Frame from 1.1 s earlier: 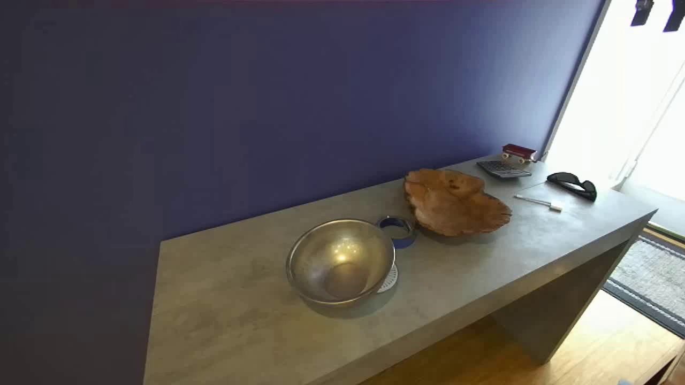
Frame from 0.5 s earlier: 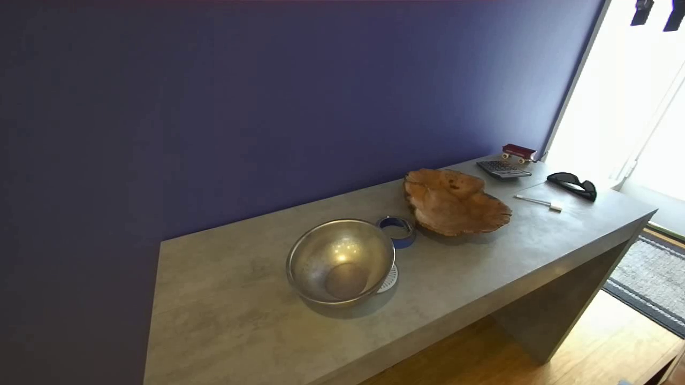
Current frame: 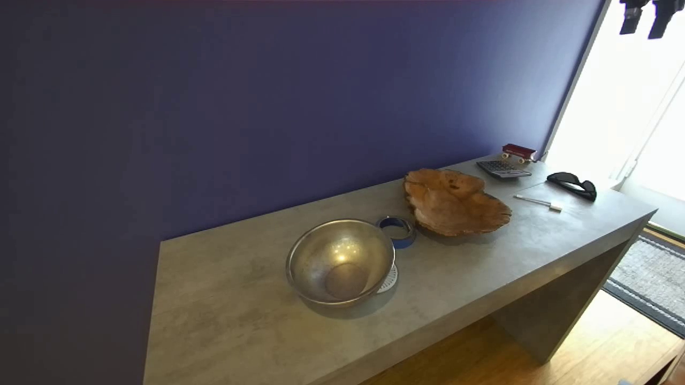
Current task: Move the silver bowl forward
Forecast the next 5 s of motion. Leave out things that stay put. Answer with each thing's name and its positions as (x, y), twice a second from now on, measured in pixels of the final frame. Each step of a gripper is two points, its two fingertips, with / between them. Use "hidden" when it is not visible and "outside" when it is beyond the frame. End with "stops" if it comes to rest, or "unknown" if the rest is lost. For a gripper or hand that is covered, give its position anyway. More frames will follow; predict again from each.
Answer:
silver metal bowl: (340, 263) (340, 263) (340, 263) (340, 263) (340, 263) (340, 263) (340, 263) (340, 263) (336, 265) (328, 254) (326, 217)
gripper: (653, 39)/(626, 36) (610, 72)/(603, 80) (601, 74)/(598, 81) (521, 151)/(497, 151) (475, 175)/(445, 179) (448, 191)/(415, 197) (421, 224)/(385, 238) (393, 236)/(367, 245) (378, 245)/(372, 247) (366, 244)/(363, 244) (372, 212)/(369, 212)

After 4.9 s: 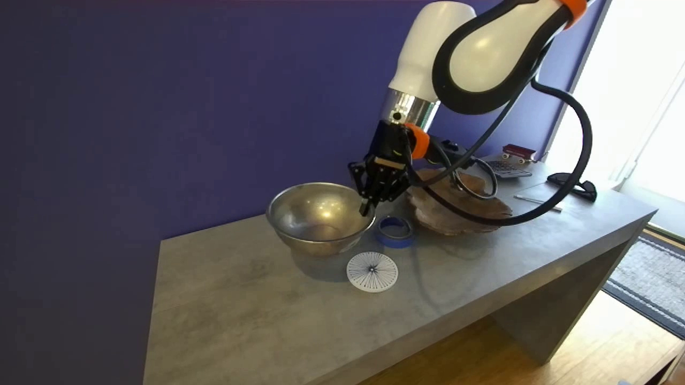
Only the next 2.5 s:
silver metal bowl: (321, 218) (356, 210) (352, 198) (342, 202) (334, 209) (333, 211)
gripper: (366, 215)/(363, 214) (399, 211)/(396, 210) (390, 202)/(387, 201) (376, 206)/(373, 205) (371, 211)/(368, 210) (384, 203)/(362, 198)

